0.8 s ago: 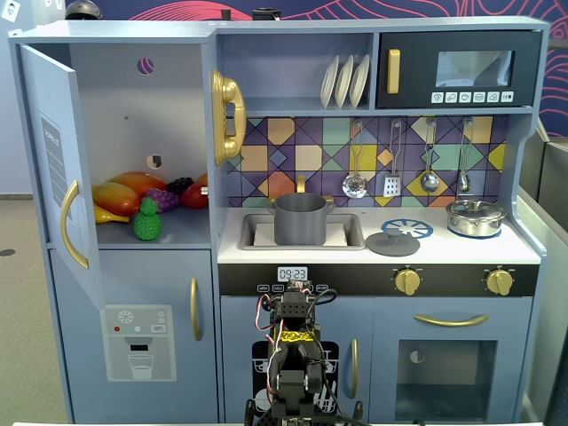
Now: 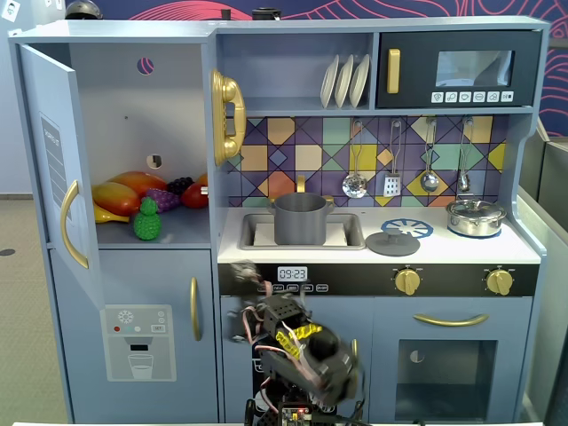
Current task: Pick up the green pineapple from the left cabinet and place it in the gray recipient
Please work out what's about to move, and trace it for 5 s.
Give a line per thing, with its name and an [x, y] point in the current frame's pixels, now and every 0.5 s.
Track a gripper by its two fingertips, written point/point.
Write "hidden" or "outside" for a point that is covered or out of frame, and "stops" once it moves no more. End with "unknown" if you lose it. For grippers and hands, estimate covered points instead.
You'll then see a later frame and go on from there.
green toy pineapple: [147, 221] [147, 221] [147, 221] [147, 221] [147, 221] [139, 217] [196, 197] [275, 167] hidden hidden hidden
black robot gripper: [228, 314]/[233, 312] [182, 269]/[186, 267] [146, 238]/[177, 232] [132, 231]/[169, 223] [125, 228]/[161, 221] [121, 222]/[151, 217] [182, 207]/[207, 199] [262, 174]/[286, 172] [270, 170]/[299, 169] [271, 182]/[300, 180] [285, 251]/[298, 249]

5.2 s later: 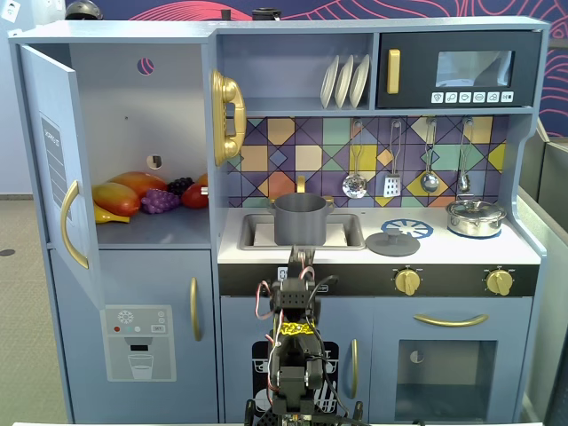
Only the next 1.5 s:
black robot gripper: [290, 282]/[297, 282] [292, 303]/[296, 303] [292, 307]/[296, 307] [291, 310]/[296, 310]

